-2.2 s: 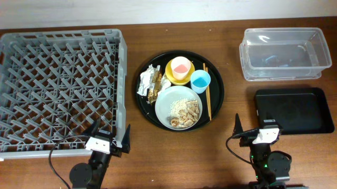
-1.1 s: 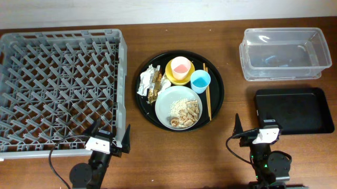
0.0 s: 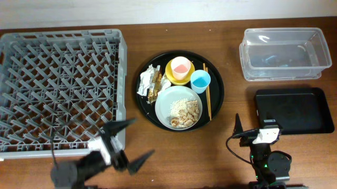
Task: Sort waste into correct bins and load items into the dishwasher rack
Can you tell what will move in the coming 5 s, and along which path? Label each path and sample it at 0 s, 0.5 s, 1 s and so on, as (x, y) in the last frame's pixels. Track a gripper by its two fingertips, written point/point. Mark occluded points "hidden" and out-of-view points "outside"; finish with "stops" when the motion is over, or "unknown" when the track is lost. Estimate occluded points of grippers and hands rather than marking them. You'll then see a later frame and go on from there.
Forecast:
light blue cup: (200, 81) (200, 81) (200, 81) (200, 81) (200, 81) hidden hidden hidden hidden (179, 68) (135, 57)
robot's left gripper: (135, 117)/(153, 147) (115, 97)/(139, 103) (128, 105)/(154, 111) (149, 100)/(168, 103) (184, 77)/(198, 86) (195, 76)/(207, 84) (202, 81)/(212, 91) (206, 85)/(208, 87) (209, 85)/(209, 85) (191, 71)/(191, 71) (106, 46)/(106, 46)

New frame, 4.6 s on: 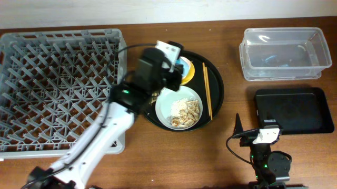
light blue cup: (179, 68) (124, 54) (91, 51) (85, 55) (87, 57) (88, 56) (84, 58) (81, 62) (81, 68) (81, 70) (82, 71)
robot's left gripper: (182, 66)/(182, 66) (103, 44)/(103, 44) (77, 53)/(77, 53) (76, 54)/(76, 54) (84, 52)/(84, 52) (79, 55)/(79, 54) (77, 59)/(76, 57) (74, 66)/(70, 52) (56, 75)/(59, 70) (73, 54)/(73, 54) (79, 60)/(79, 60)

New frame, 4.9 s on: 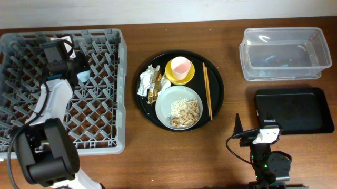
pink cup: (180, 68) (180, 68) (180, 68) (180, 68) (180, 68) (180, 68) (180, 68) (180, 68) (164, 65) (108, 57) (94, 72)
robot's left gripper: (78, 58)/(78, 58) (77, 62)/(77, 62) (66, 68)/(66, 68) (115, 69)/(136, 68) (146, 44)/(168, 48) (185, 61)/(196, 68) (186, 69)/(197, 76) (185, 69)/(189, 71) (186, 62)/(186, 62) (105, 47)/(105, 47) (69, 66)/(69, 66)

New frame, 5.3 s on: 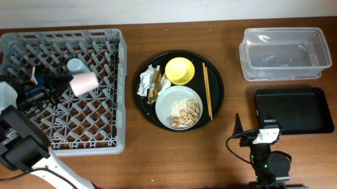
pink cup: (84, 83) (84, 82) (84, 81) (80, 90) (76, 96) stops
robot's left gripper: (73, 77)/(73, 77) (73, 78)/(73, 78) (74, 78)/(74, 78) (70, 93)/(70, 90) (67, 89)/(69, 87) (126, 78)/(150, 81) (123, 88)/(151, 87) (169, 83)/(196, 89) (186, 56)/(202, 67) (186, 72)/(198, 80) (190, 72)/(197, 76)

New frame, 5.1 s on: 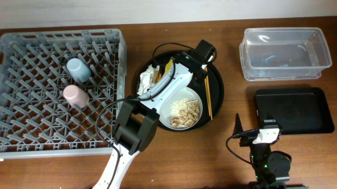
yellow bowl: (178, 70) (177, 70) (177, 70) (142, 68) (107, 65) (72, 62) (41, 71) (50, 81) (54, 76) (54, 68) (52, 67)
robot's left gripper: (190, 73)/(196, 77) (188, 76)/(195, 80) (191, 78)/(191, 78) (187, 64)/(187, 64) (102, 51)/(102, 51) (65, 51)/(65, 51) (26, 70)/(26, 70) (42, 73)/(42, 73) (50, 78)/(50, 78) (54, 58)/(54, 58) (47, 55)/(47, 55)

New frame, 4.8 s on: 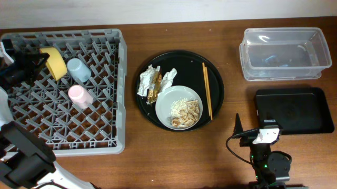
yellow bowl: (54, 64) (47, 72) (44, 80) (43, 85) stops
robot's left gripper: (48, 55)/(48, 55) (44, 60)/(44, 60) (34, 82)/(31, 77) (16, 65)/(17, 60) (31, 77)/(31, 77) (39, 92)/(39, 92) (27, 124)/(49, 97) (34, 138)/(56, 109) stops
robot's right gripper: (238, 114)/(266, 113) (238, 114)/(266, 113) (238, 114)/(266, 113) (238, 114)/(266, 113) (238, 114)/(266, 113) (238, 114)/(266, 113) (238, 114)/(266, 113) (230, 116)/(254, 112) (258, 105)/(257, 101) (208, 82)/(233, 85) (202, 89)/(225, 89)

